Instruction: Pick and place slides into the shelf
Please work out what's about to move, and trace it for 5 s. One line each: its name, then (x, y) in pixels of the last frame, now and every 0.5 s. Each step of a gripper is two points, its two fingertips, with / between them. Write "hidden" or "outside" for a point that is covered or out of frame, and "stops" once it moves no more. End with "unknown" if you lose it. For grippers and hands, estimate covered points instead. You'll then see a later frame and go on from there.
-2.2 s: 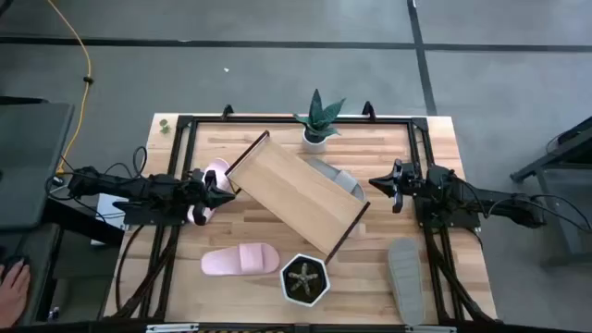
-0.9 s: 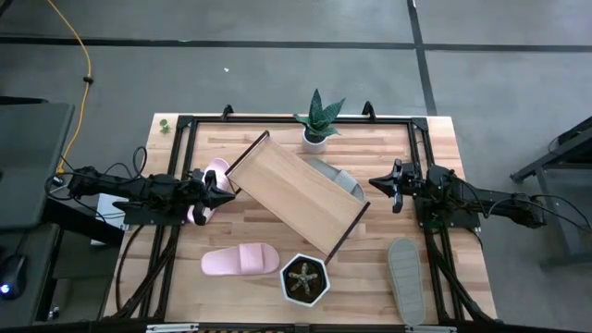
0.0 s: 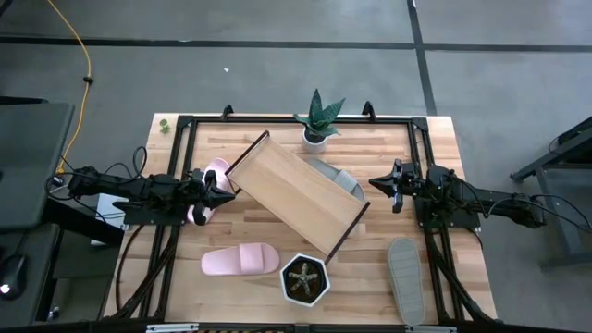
robot's left gripper: (235, 198)/(235, 198) (235, 198)/(235, 198) (235, 198)/(235, 198) (235, 198)/(235, 198) (220, 190)/(220, 190) (196, 149)/(196, 149) (187, 124)/(187, 124) (194, 125)/(194, 125) (211, 134)/(211, 134) (216, 139)/(216, 139) (217, 141)/(217, 141)
robot's right gripper: (368, 181)/(368, 181) (368, 181)/(368, 181) (369, 181)/(369, 181) (370, 174)/(370, 174) (394, 144)/(394, 144) (390, 143)/(390, 143) (384, 142)/(384, 142) (387, 137)/(387, 137) (391, 153)/(391, 153) (397, 178)/(398, 177) (400, 197)/(402, 192)

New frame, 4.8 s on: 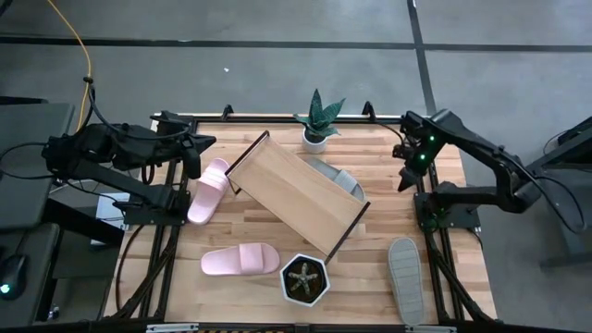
robot's left gripper: (216, 139)/(216, 139) (218, 146)/(218, 146) (218, 148)/(218, 148) (218, 148)/(218, 148) (219, 149)/(219, 149) (217, 150)/(217, 150) (215, 154)/(215, 154) stops
robot's right gripper: (399, 192)/(402, 189) (402, 203)/(404, 197) (404, 220)/(407, 214) (398, 231)/(401, 226) (399, 235)/(402, 230) (397, 233)/(403, 229) (397, 233)/(403, 229) (395, 232)/(399, 226) (391, 231)/(393, 224) (383, 227)/(386, 221) (393, 233)/(395, 228)

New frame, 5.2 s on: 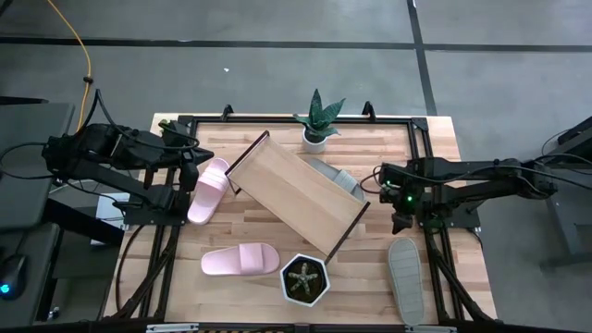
robot's left gripper: (214, 155)/(214, 155) (214, 155)/(214, 155) (214, 155)/(214, 155) (214, 160)/(214, 160) (214, 163)/(214, 163) (214, 157)/(214, 157) (215, 160)/(215, 160) (212, 162)/(212, 162) (208, 163)/(208, 163) stops
robot's right gripper: (393, 234)/(394, 228) (399, 236)/(399, 230) (394, 234)/(401, 231) (392, 232)/(403, 233) (389, 231)/(401, 233) (388, 231)/(400, 234) (397, 233)/(409, 238) (400, 230)/(410, 237) (399, 234)/(408, 241) (397, 238)/(407, 244) (395, 242)/(405, 246)

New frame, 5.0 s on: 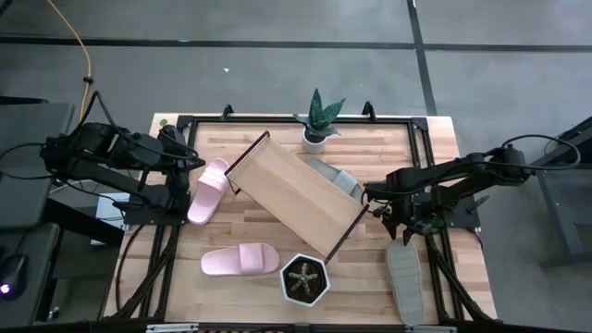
robot's right gripper: (395, 242)/(405, 246) (395, 242)/(405, 247) (398, 246)/(409, 250) (403, 248)/(413, 251) (406, 249)/(410, 250) (408, 249)/(410, 250) (407, 245)/(409, 245) (407, 242)/(410, 243) (406, 240)/(409, 241) stops

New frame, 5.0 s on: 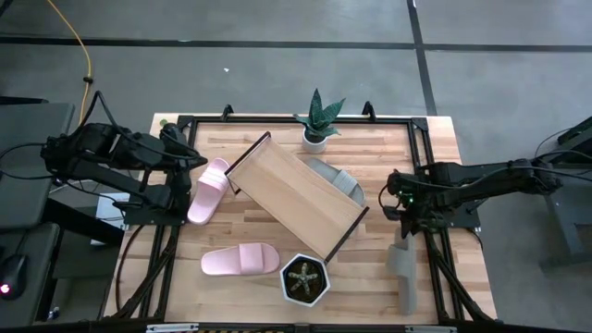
gray slide sandal: (403, 270) (395, 263) (407, 244) (405, 219) (405, 194) (406, 168) (401, 151) (389, 139) (376, 127) (374, 119) (346, 120)
robot's right gripper: (403, 238)/(405, 238) (402, 233)/(404, 233) (413, 218)/(415, 217) (420, 199)/(422, 198) (427, 174)/(428, 174) (438, 149)/(438, 149) (434, 134)/(434, 134) (420, 133)/(420, 132) (412, 116)/(412, 115) (412, 110)/(412, 109) (386, 108)/(385, 107)

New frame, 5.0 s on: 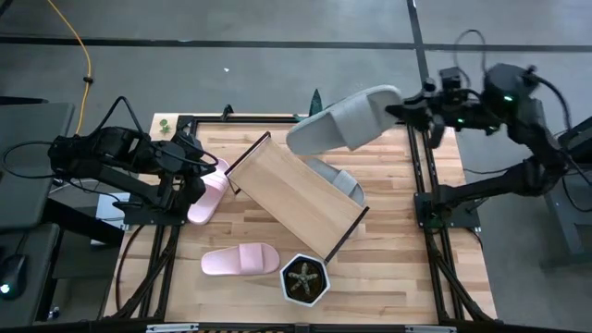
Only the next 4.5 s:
gray slide sandal: (346, 120) (338, 136) (338, 148) (341, 143) (342, 142) (334, 140) (329, 144) (333, 154) (334, 172) (333, 189)
robot's right gripper: (386, 108)/(385, 107) (368, 116)/(368, 116) (362, 125)/(362, 124) (368, 113)/(368, 113) (364, 114)/(364, 114) (354, 113)/(353, 112) (350, 120)/(350, 120) (361, 125)/(361, 125) (364, 154)/(364, 154) (357, 165)/(357, 165)

